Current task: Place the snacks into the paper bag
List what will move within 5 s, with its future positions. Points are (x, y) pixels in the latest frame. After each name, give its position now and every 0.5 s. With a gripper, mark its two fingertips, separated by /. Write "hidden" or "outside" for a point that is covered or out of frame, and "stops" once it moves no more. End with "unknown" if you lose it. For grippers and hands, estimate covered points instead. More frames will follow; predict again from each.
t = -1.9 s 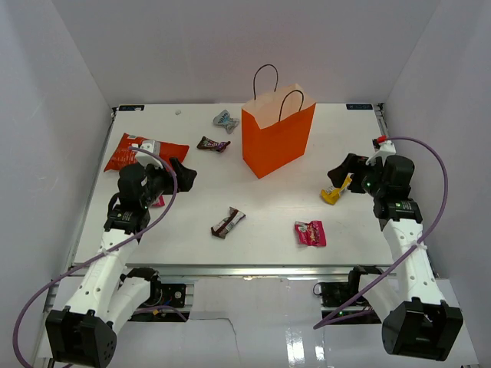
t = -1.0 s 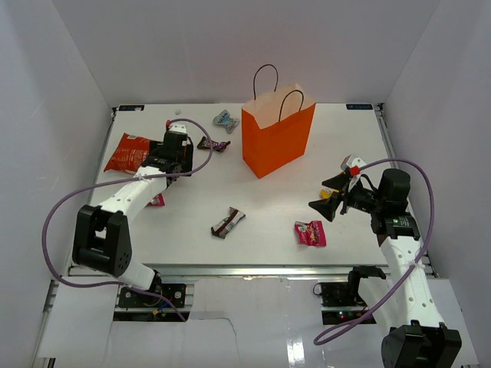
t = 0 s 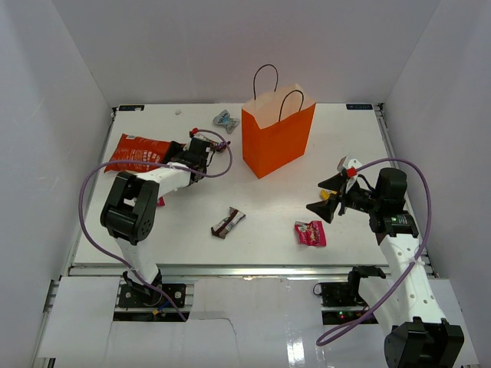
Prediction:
large red chip bag: (143, 155) (143, 153) (144, 154) (158, 151) (185, 157) (207, 173) (208, 173) (208, 173) (206, 170) (204, 165) (205, 146)
robot's left gripper: (160, 163)/(177, 171) (162, 169)/(174, 175) (167, 172)/(169, 173) (170, 161)/(172, 162) (177, 148)/(179, 148) (182, 119)/(184, 119) (196, 163)/(211, 166) (220, 184)/(239, 192) (214, 185)/(231, 194) (217, 184)/(220, 185) (214, 169)/(216, 170)

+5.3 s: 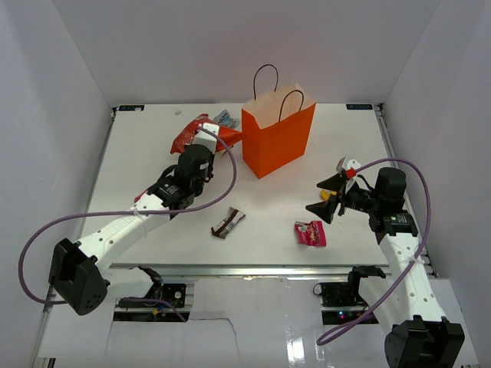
large red chip bag: (206, 136) (216, 127) (225, 114) (249, 94) (274, 73) (281, 68) (284, 67) (282, 84) (279, 102) (279, 123) (279, 130)
robot's left gripper: (203, 155)/(205, 155) (211, 123)/(212, 124) (218, 112)/(220, 112) (240, 79)/(242, 80) (267, 65)/(268, 66) (269, 59)/(270, 60) (273, 58)/(274, 59) (272, 78)/(273, 78) (258, 69)/(274, 74) (214, 83)/(239, 92) (195, 176)/(217, 183)
robot's right gripper: (306, 205)/(316, 185) (306, 205)/(316, 185) (306, 205)/(316, 185) (306, 205)/(316, 185) (306, 205)/(317, 184) (306, 205)/(317, 184) (306, 205)/(317, 184) (306, 205)/(317, 184) (306, 205)/(316, 184) (308, 204)/(321, 185) (300, 243)/(304, 219)

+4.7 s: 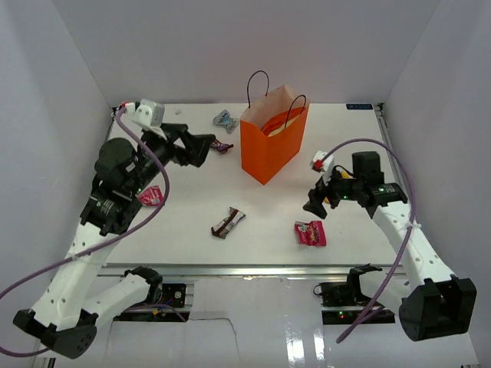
pink snack packet: (311, 233) (311, 233) (311, 232) (310, 230) (302, 210) (281, 138) (275, 99) (274, 114) (273, 119) stops
brown and white snack bar: (228, 222) (228, 222) (228, 222) (228, 222) (228, 222) (228, 222) (228, 222) (228, 222) (228, 222) (227, 222) (228, 212)
robot's left gripper: (189, 125)/(215, 134) (193, 188)/(215, 195) (189, 184)/(211, 193) (189, 185)/(212, 193) (192, 185)/(214, 194) (195, 187)/(216, 197) (198, 188)/(218, 199) (202, 189)/(221, 201) (208, 207)/(226, 210) (220, 217)/(235, 222) (226, 218)/(228, 219)
robot's right gripper: (303, 208)/(314, 186) (306, 247)/(305, 223) (307, 243)/(304, 222) (303, 233)/(302, 225) (296, 219)/(295, 211) (274, 138)/(276, 129) (271, 85)/(278, 80) (268, 92)/(294, 76) (288, 189)/(299, 161) (298, 211)/(308, 186) (299, 211)/(309, 185)

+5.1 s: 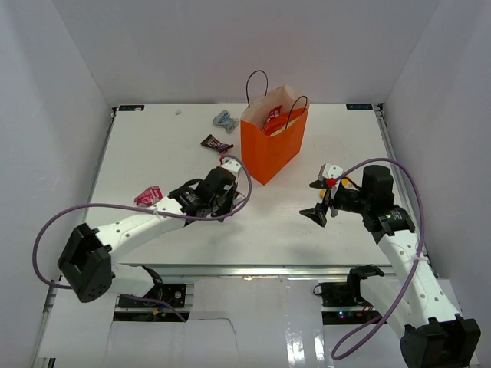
brown and white snack bar: (229, 207) (261, 123) (282, 103) hidden hidden hidden hidden hidden hidden hidden hidden
yellow candy packet: (336, 189) (336, 189) (336, 189) (336, 189) (336, 189) (336, 188) (337, 184) (336, 135) (295, 73) (271, 90) (262, 118)
robot's left gripper: (229, 204)/(232, 205) (263, 98)/(267, 99) (270, 104)/(289, 111) (232, 122)/(256, 133) (197, 176)/(222, 188) (198, 175)/(223, 188) (198, 175)/(222, 187) (197, 175)/(222, 187) (194, 174)/(219, 185) stops
robot's right gripper: (299, 210)/(309, 185) (301, 208)/(312, 184) (302, 207)/(314, 183) (316, 188)/(336, 176) (329, 183)/(352, 191) (333, 181)/(347, 190) (338, 183)/(342, 186) (338, 131)/(340, 130) (294, 47)/(297, 43) (277, 86)/(282, 77) (271, 99)/(278, 79)

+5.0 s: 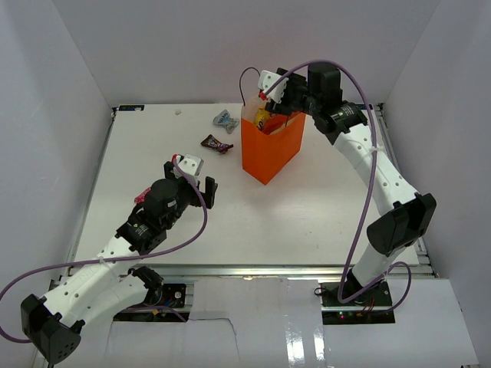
pink snack packet: (151, 197) (151, 197) (151, 197) (151, 197) (151, 197) (151, 183) (183, 151) (241, 115) (264, 121) stops
robot's left gripper: (191, 173)/(216, 183) (181, 177)/(207, 179) (144, 199)/(160, 182) (142, 211)/(148, 191) (144, 210)/(148, 194) (146, 196)/(147, 193) (194, 143)/(195, 142) (249, 102)/(251, 102) (256, 92)/(276, 96) (181, 111)/(199, 105) (206, 158)/(214, 143)
robot's right gripper: (271, 99)/(278, 79) (289, 150)/(301, 127) (288, 207)/(293, 187) (288, 210)/(293, 189) (288, 209)/(293, 188) (288, 210)/(294, 188) (295, 202)/(304, 182) (302, 197)/(313, 180) stops

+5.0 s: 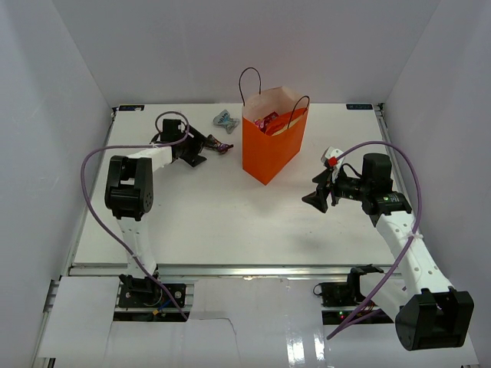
dark purple candy packet: (216, 145) (217, 145) (220, 144) (217, 137) (243, 91) (263, 88) hidden hidden hidden hidden hidden
robot's left gripper: (206, 158)/(214, 143) (211, 154)/(216, 139) (219, 149)/(220, 144) (212, 136)/(213, 135) (238, 88)/(239, 89) (266, 93)/(284, 98) (204, 79)/(223, 74) (205, 124)/(217, 115) (211, 121)/(221, 113) (216, 127)/(225, 118) (222, 125)/(225, 120)

